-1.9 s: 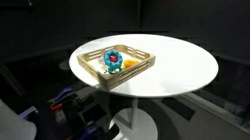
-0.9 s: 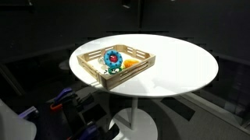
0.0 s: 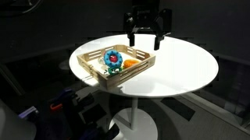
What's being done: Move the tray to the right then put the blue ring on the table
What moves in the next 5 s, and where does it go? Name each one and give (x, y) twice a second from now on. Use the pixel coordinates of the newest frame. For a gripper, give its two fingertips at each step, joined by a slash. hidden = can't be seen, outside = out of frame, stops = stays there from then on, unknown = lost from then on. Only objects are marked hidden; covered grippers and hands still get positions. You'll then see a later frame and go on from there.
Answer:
wooden tray: (116, 65) (116, 65) (116, 65) (116, 65) (117, 65) (118, 66) (121, 68) (128, 72) (133, 76) (137, 78) (142, 79)
blue ring: (113, 59) (113, 59) (113, 59) (113, 59) (115, 59) (116, 60) (119, 62) (126, 65) (131, 68) (135, 70) (139, 71)
gripper: (156, 50)/(133, 47) (155, 52)/(132, 49) (154, 56)/(134, 52) (150, 65)/(132, 61) (147, 71)/(133, 67) (145, 71)/(137, 68) (151, 75)/(141, 71) (161, 81)/(152, 77) (171, 84)/(160, 79) (177, 86)/(166, 80) (184, 87)/(171, 82)

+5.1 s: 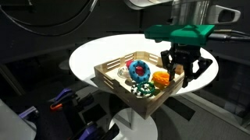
blue ring: (139, 71) (139, 71) (139, 71) (139, 71) (139, 71) (139, 71) (139, 71) (139, 71) (138, 67) (136, 60) (133, 50)
gripper: (184, 87)/(172, 82) (191, 79)/(167, 69) (178, 60)/(157, 53) (170, 57)/(150, 50) (169, 57)/(149, 50) (161, 58)/(142, 51) (149, 63)/(133, 55) (142, 67)/(128, 59) (138, 65)/(132, 63) (135, 58)/(130, 56) (131, 47)/(125, 46)

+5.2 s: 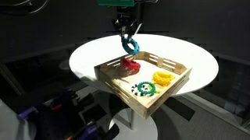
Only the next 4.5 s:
blue ring: (130, 46) (124, 42) (115, 45) (109, 51) (105, 54) (104, 56) (102, 58) stops
gripper: (129, 44)/(123, 42) (122, 39)/(117, 38) (112, 43)/(108, 42) (107, 49)/(102, 48) (104, 51)/(99, 50) (106, 55)/(94, 51) (113, 53)/(98, 49) (121, 48)/(105, 46) (121, 34)/(104, 31) (120, 13)/(103, 12)

